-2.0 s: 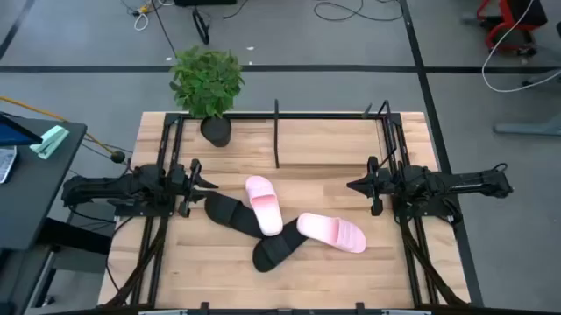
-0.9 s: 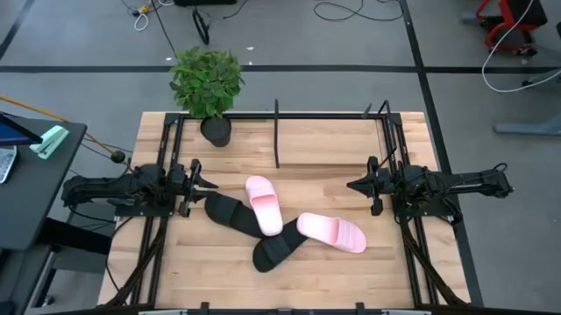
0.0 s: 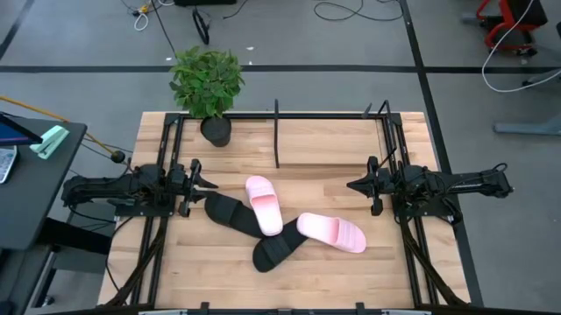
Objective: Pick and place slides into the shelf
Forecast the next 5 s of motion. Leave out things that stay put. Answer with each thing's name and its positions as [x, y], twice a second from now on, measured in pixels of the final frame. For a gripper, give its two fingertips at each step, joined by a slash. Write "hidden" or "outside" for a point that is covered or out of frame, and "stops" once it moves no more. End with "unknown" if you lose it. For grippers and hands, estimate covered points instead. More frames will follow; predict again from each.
robot's left gripper: [218, 187]/[217, 192] [218, 187]/[217, 193] [218, 188]/[217, 192] [218, 188]/[217, 192] [218, 187]/[217, 192] [217, 181]/[216, 186] [218, 180]/[217, 185] [219, 197]/[218, 200] [226, 211]/[225, 213] [237, 220]/[236, 222] [237, 220]/[237, 223]
robot's right gripper: [347, 185]/[347, 185] [347, 185]/[347, 185] [347, 185]/[347, 185] [347, 185]/[347, 185] [347, 185]/[347, 184] [349, 182]/[349, 181] [353, 197]/[353, 195] [372, 226]/[372, 226] [370, 239]/[370, 238] [372, 245]/[372, 245] [366, 241]/[370, 237]

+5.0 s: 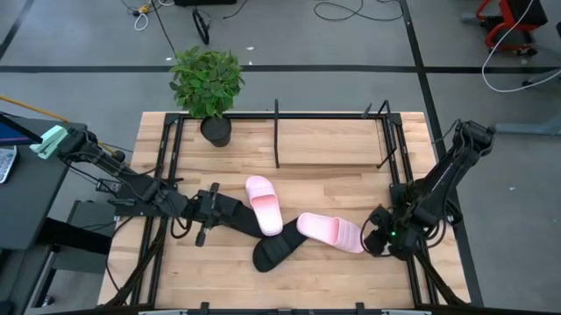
pink slide sandal: [331, 232] [331, 232] [330, 231] [326, 230] [329, 217] [333, 202] [328, 188] [319, 180] [311, 172] [302, 166] [296, 168]
robot's left gripper: [237, 220]/[237, 223] [237, 220]/[237, 223] [237, 220]/[237, 223] [237, 220]/[237, 222] [237, 220]/[237, 222] [237, 220]/[237, 222] [237, 221]/[237, 222] [237, 220]/[237, 221] [241, 204]/[240, 208] [250, 185]/[250, 196] [256, 171]/[258, 187]
robot's right gripper: [366, 241]/[370, 237] [360, 241]/[368, 236] [354, 240]/[363, 236] [352, 237]/[357, 234] [354, 235]/[354, 235] [365, 218]/[366, 218] [363, 184]/[364, 184] [354, 164]/[354, 164] [349, 165]/[349, 164] [343, 169]/[344, 168] [338, 171]/[339, 171]

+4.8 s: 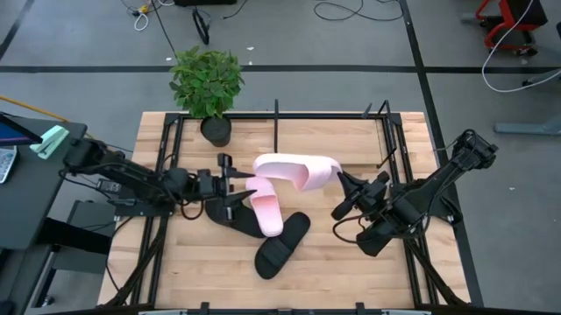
pink slide sandal: [297, 170] [295, 164] [297, 165] [299, 165] [302, 165] [295, 162] [289, 158] [281, 157] [277, 160] [277, 157] [272, 154]
robot's left gripper: [255, 175]/[256, 189] [256, 166]/[258, 182] [257, 167]/[259, 182] [259, 169]/[261, 184] [257, 165]/[259, 180] [257, 166]/[258, 182] [257, 156]/[259, 173] [264, 158]/[267, 174] [262, 158]/[263, 175] [262, 160]/[262, 177] [260, 156]/[262, 172]
robot's right gripper: [340, 171]/[340, 171] [338, 172]/[338, 171] [342, 163]/[342, 163] [347, 156]/[347, 156] [348, 154]/[348, 154] [346, 149]/[346, 149] [340, 149]/[340, 149] [327, 146]/[327, 145] [323, 144]/[323, 143] [323, 140]/[323, 140] [319, 139]/[319, 138]

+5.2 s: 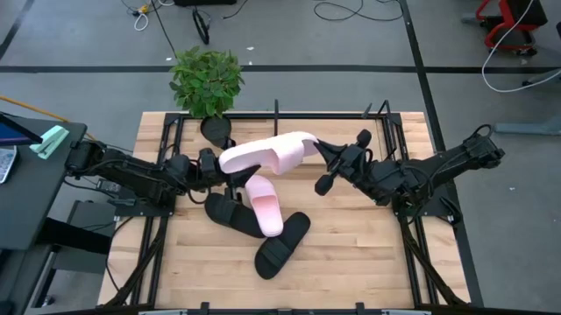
pink slide sandal: [269, 153] [263, 146] [259, 145] [262, 145] [288, 157] [315, 163] [342, 146] [351, 138] [351, 143] [351, 149] [345, 142]
robot's left gripper: [258, 153]/[260, 164] [248, 139]/[249, 148] [246, 135]/[247, 142] [250, 134]/[251, 140] [271, 147]/[272, 152] [312, 147]/[314, 151] [335, 132]/[336, 132] [340, 123]/[341, 122] [339, 127]/[341, 126] [342, 135]/[343, 134] [337, 128]/[339, 127]
robot's right gripper: [316, 142]/[316, 142] [309, 151]/[309, 151] [297, 160]/[297, 160] [300, 171]/[303, 165] [327, 197]/[329, 188] [341, 224]/[341, 217] [356, 222]/[356, 217] [354, 215]/[354, 213] [354, 202]/[353, 200] [348, 193]/[346, 191] [341, 203]/[338, 201]

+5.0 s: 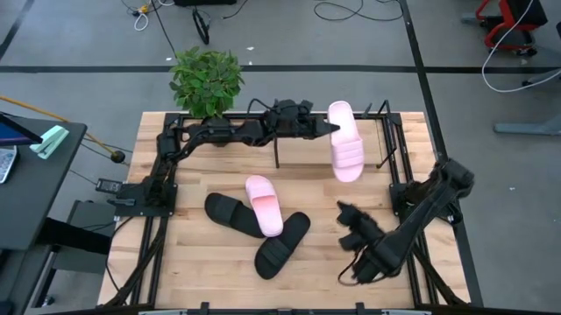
robot's left gripper: [337, 128]/[339, 127] [336, 127]/[337, 127] [326, 119]/[327, 120] [326, 118]/[328, 119] [331, 129]/[333, 130] [331, 127]/[333, 128] [333, 125]/[335, 125] [335, 128]/[337, 128] [336, 129]/[337, 130] [333, 126]/[337, 127] [330, 118]/[333, 120]
robot's right gripper: [341, 203]/[338, 201] [335, 205]/[334, 202] [346, 169]/[345, 166] [369, 163]/[369, 163] [373, 178]/[373, 170] [359, 184]/[358, 171] [344, 172]/[344, 163] [343, 162]/[343, 154] [343, 156]/[343, 155] [345, 157]/[345, 157] [356, 156]/[356, 156]

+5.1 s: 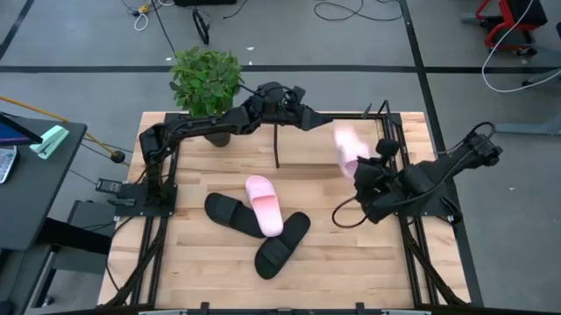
pink slide sandal: [352, 152] [357, 148] [370, 140] [373, 136] [370, 136] [366, 137] [363, 137] [362, 138] stops
robot's left gripper: [330, 118]/[332, 120] [331, 134]/[331, 136] [334, 164]/[333, 170] [302, 174]/[306, 184] [281, 187]/[285, 196] [272, 194]/[276, 202] [266, 193]/[271, 201] [263, 191]/[269, 198] stops
robot's right gripper: [358, 157]/[358, 157] [363, 141]/[363, 141] [374, 132]/[374, 132] [378, 128]/[378, 128] [372, 127]/[372, 127] [369, 129]/[369, 129] [366, 131]/[366, 131] [366, 137]/[366, 137] [366, 145]/[366, 145] [368, 150]/[368, 150] [369, 153]/[370, 150]

